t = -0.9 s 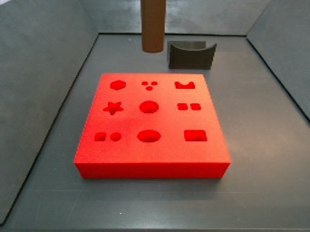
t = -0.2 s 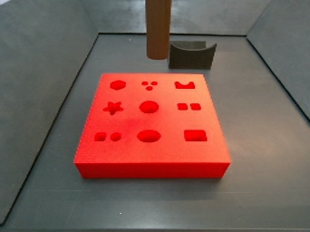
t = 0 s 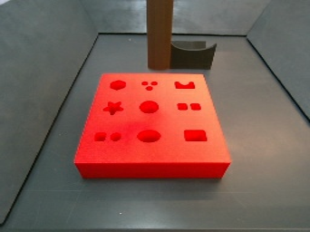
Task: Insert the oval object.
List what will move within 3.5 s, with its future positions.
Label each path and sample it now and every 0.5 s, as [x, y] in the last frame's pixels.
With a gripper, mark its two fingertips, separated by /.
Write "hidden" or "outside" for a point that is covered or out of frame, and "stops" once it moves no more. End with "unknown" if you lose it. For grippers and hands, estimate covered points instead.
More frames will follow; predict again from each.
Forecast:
brown oval peg: [160, 21] [166, 42] [163, 65] [159, 76] [155, 86] [152, 92] stops
gripper: outside outside [180, 34]/[146, 32] [178, 49]/[144, 47] [171, 59]/[138, 57] [168, 67]/[136, 64] stops

